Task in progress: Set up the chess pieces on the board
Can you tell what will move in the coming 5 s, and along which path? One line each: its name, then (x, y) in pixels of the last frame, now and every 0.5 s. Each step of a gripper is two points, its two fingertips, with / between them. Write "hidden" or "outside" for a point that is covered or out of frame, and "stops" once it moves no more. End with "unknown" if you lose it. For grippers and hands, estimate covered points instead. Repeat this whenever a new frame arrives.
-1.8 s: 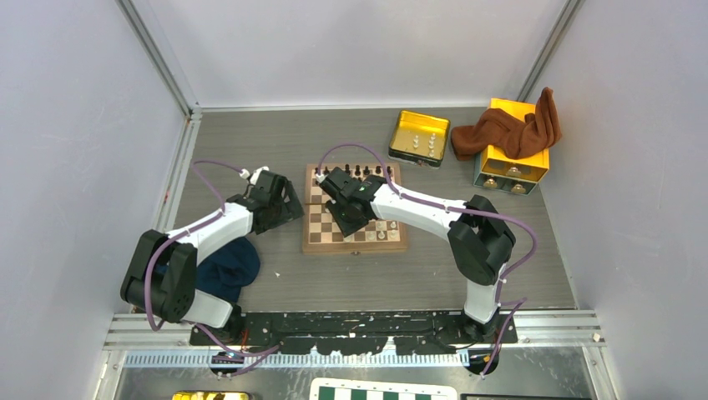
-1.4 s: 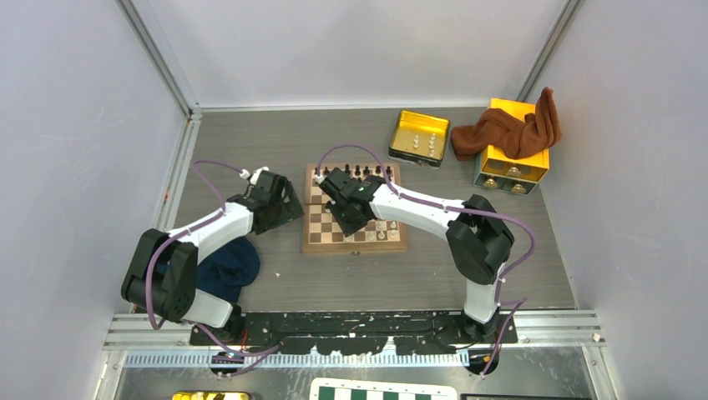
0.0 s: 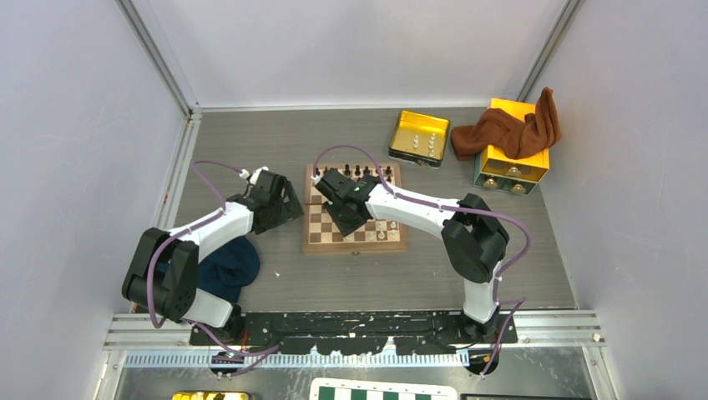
robot's right gripper: (346, 232)/(352, 228) (346, 234)/(354, 229) (342, 230)/(350, 225) (341, 226)/(349, 221) (343, 204)/(352, 198) (347, 192)/(355, 188) (343, 194)/(350, 191) (342, 200)/(348, 197) stops

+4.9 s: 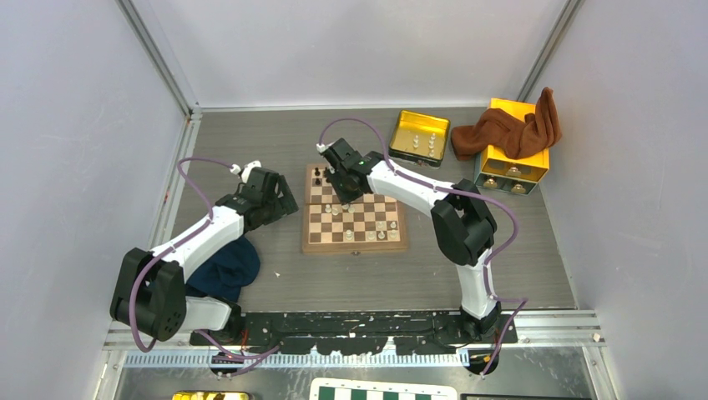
white chess piece: (345, 207) (346, 200) (345, 217) (343, 227) (340, 233) stops
robot's right gripper: (343, 201)/(346, 199) (342, 193)/(345, 191) (338, 205)/(341, 203) (341, 222)/(344, 220) (336, 226)/(339, 224) (338, 232)/(341, 229) (336, 233)/(342, 228) (336, 231)/(342, 227) (336, 223)/(343, 218) (341, 215)/(349, 210) (346, 220)/(354, 214)

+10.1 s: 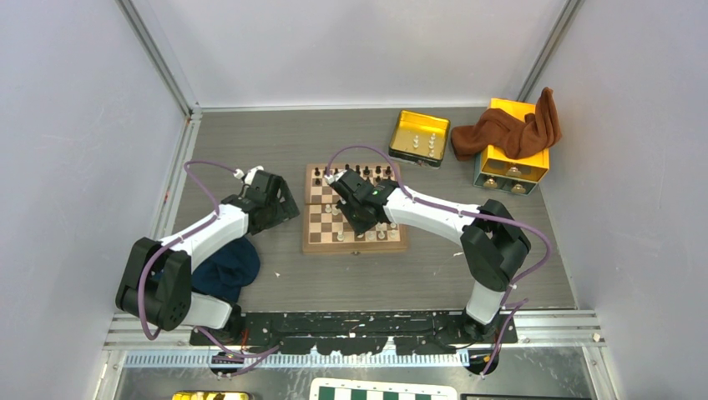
robot's right gripper: (357, 230)/(361, 227) (357, 230)/(360, 228) (356, 231)/(361, 228) (352, 227)/(359, 223) (346, 217)/(353, 213) (335, 213)/(349, 204) (328, 210)/(348, 195) (328, 209)/(348, 194) (327, 221)/(352, 202) (329, 230)/(352, 213) (333, 235)/(351, 221)

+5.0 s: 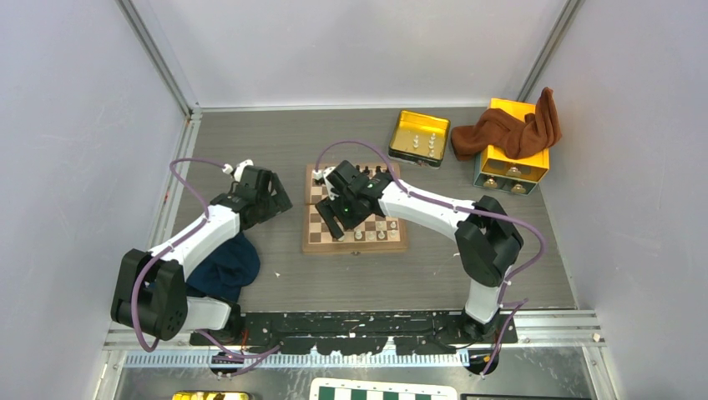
robot's right gripper: (333, 235)/(351, 222) (338, 237)/(347, 231) (338, 233)/(341, 231) (340, 233)/(342, 231) (341, 233)/(343, 231) (342, 233)/(345, 231) (345, 235)/(347, 233) (346, 235)/(348, 233) (344, 237)/(351, 231) (340, 230)/(347, 225) (341, 209)/(349, 204)

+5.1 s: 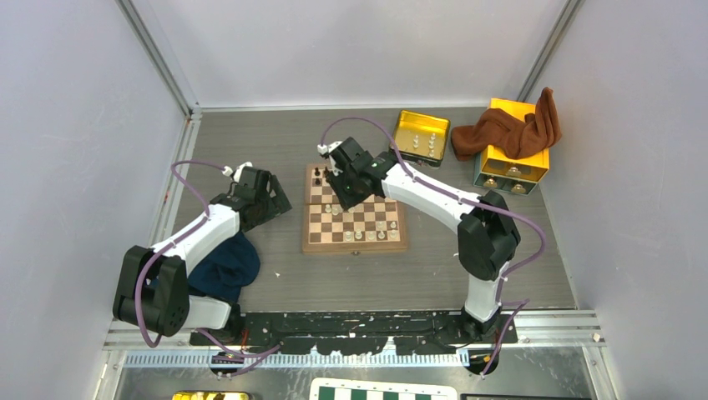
white chess piece: (351, 209) (351, 209) (351, 209) (351, 209) (351, 209) (350, 209) (349, 209) (345, 213) (341, 227) (339, 235) (337, 237)
robot's right gripper: (343, 205)/(351, 200) (348, 201)/(356, 197) (347, 203)/(355, 199) (348, 205)/(354, 202) (350, 204)/(352, 203) (350, 204)/(352, 203) (349, 204)/(351, 203) (343, 206)/(345, 205) (338, 223)/(340, 221) (336, 229)/(337, 228) (333, 232)/(334, 231)

